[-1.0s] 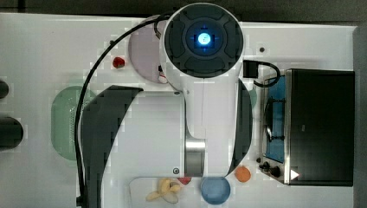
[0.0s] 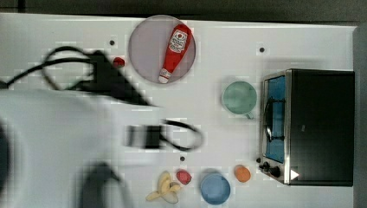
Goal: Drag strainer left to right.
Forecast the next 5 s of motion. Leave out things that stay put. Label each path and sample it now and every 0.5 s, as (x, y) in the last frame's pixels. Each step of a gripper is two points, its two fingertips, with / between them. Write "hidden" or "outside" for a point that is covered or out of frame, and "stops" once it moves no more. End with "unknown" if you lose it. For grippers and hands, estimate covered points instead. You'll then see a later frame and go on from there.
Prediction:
green oval strainer: hidden hidden (79, 123) (79, 123) (79, 123) (82, 123) (97, 123) (119, 121) (144, 121) (168, 121) (185, 121)
gripper: (134, 135)/(102, 99) (54, 156)/(37, 124) (57, 146)/(51, 118) (79, 134)/(79, 108) (94, 130)/(96, 107) (99, 137)/(101, 114) (114, 134)/(116, 111) (139, 132)/(141, 109) (162, 131)/(163, 108) (185, 130)/(184, 108) (202, 133)/(200, 110)

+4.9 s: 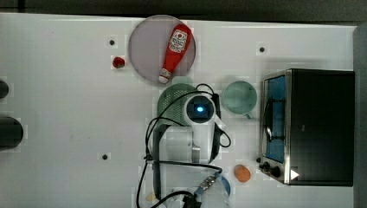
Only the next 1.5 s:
green oval strainer: (182, 120) (193, 124) stops
gripper: (198, 131)/(197, 109) (211, 134)/(208, 111) (198, 130)/(192, 105) (184, 125)/(162, 101)

